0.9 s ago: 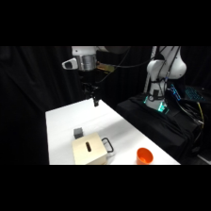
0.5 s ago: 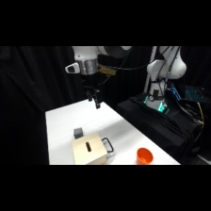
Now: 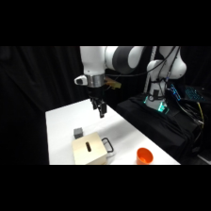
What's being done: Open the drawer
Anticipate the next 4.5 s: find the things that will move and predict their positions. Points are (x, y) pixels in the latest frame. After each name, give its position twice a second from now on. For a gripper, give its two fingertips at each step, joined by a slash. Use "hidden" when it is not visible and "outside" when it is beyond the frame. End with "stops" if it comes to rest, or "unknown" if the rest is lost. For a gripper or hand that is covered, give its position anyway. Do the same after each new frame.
wooden box with red drawer: (91, 152) (91, 152) (91, 152) (91, 152) (91, 152) (91, 152) (96, 150) (102, 147) (105, 146) (105, 145)
gripper: (95, 108)/(102, 117) (98, 118)/(105, 128) (99, 125)/(106, 135) (100, 130)/(107, 140) (101, 135)/(107, 145) (102, 136)/(108, 146) (107, 132)/(113, 141) (111, 126)/(117, 135) (112, 121)/(118, 129) (114, 118)/(121, 125)

